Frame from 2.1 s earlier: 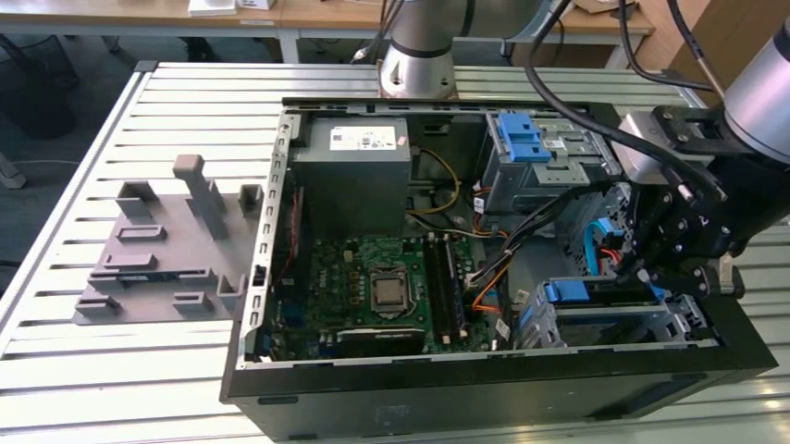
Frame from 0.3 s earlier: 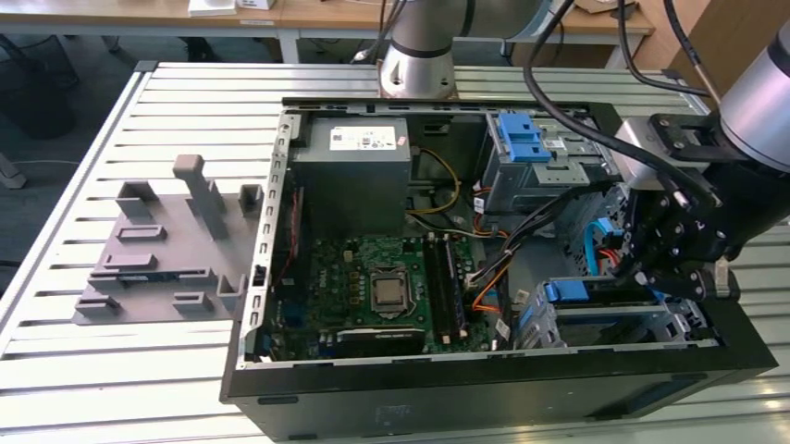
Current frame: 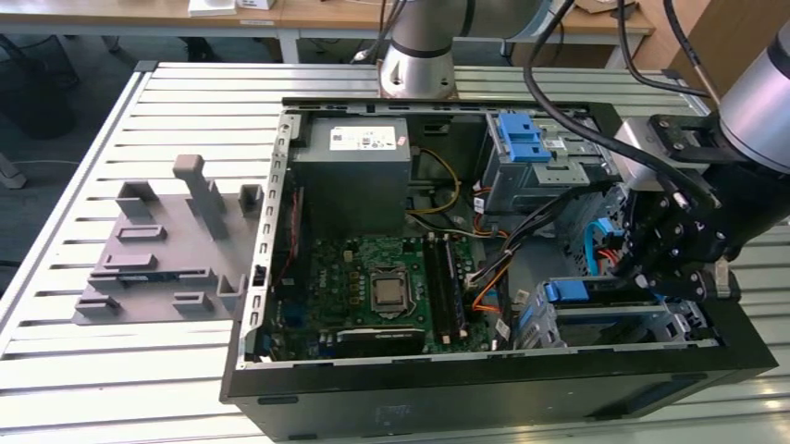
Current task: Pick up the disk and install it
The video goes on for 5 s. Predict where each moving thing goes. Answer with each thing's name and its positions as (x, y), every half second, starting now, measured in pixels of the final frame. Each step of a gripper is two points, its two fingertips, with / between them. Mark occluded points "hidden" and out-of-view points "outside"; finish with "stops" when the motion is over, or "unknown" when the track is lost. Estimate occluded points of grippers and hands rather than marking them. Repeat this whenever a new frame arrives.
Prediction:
black robot gripper: (614, 275)/(623, 282) (618, 272)/(627, 280) (621, 269)/(630, 276) (622, 265)/(631, 273) (622, 265)/(631, 273) (621, 265)/(630, 273) (620, 265)/(628, 273) (618, 265)/(626, 273) (616, 265)/(625, 273) (617, 261)/(626, 268) (618, 257)/(627, 264)

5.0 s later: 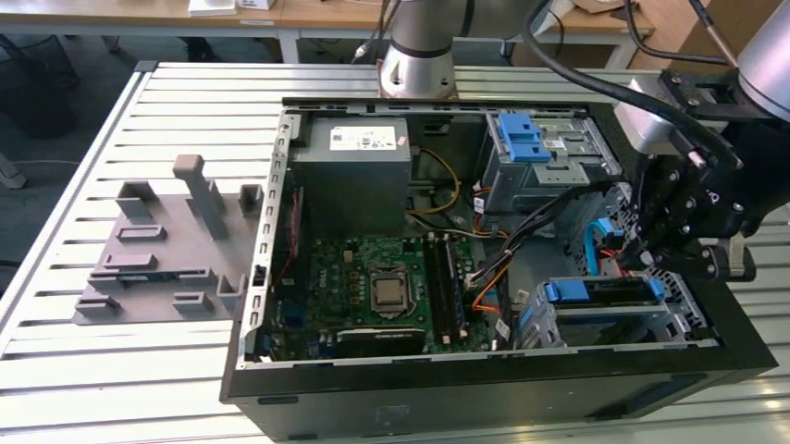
black robot gripper: (618, 257)/(627, 264) (615, 257)/(623, 264) (611, 257)/(620, 264) (611, 254)/(619, 261) (613, 248)/(621, 256) (613, 245)/(622, 252) (612, 243)/(620, 250) (609, 239)/(618, 247) (606, 235)/(615, 243) (603, 231)/(613, 240) (597, 218)/(611, 244)

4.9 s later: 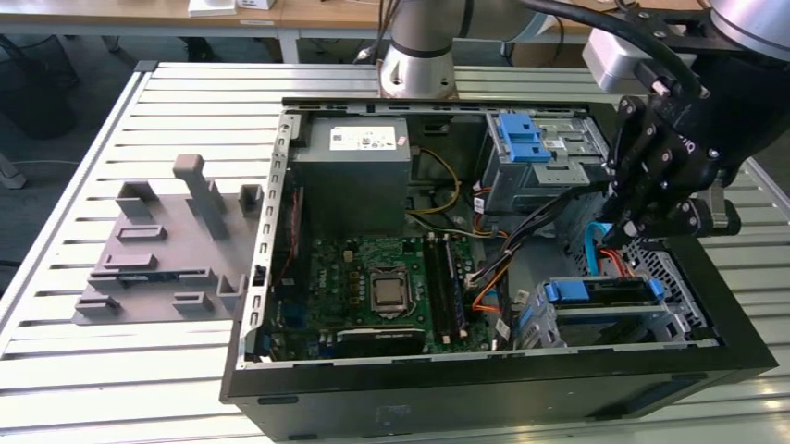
black robot gripper: (597, 218)/(611, 244) (597, 217)/(611, 245) (596, 216)/(611, 245) (594, 217)/(609, 247) (595, 224)/(607, 245) (597, 234)/(605, 242) (596, 234)/(603, 242) (595, 236)/(603, 244) (596, 240)/(604, 247) stops

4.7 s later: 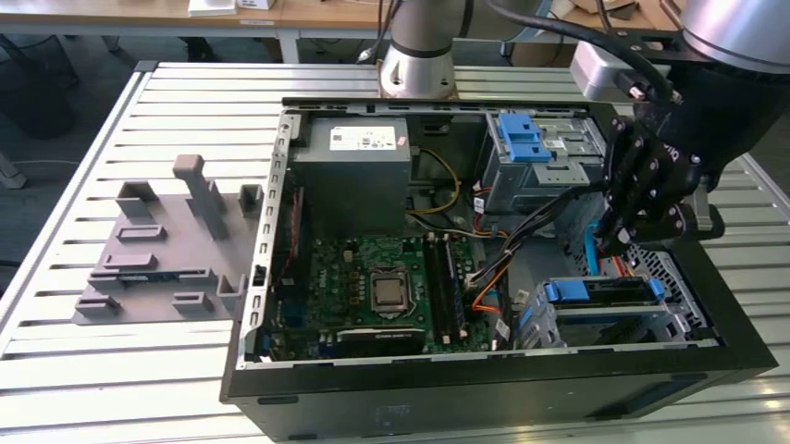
black robot gripper: (596, 242)/(604, 249) (596, 244)/(603, 251) (595, 246)/(602, 253) (594, 250)/(601, 257) (593, 253)/(600, 260) (592, 256)/(599, 264) (591, 260)/(599, 267) (592, 265)/(600, 273) (593, 269)/(601, 276) stops

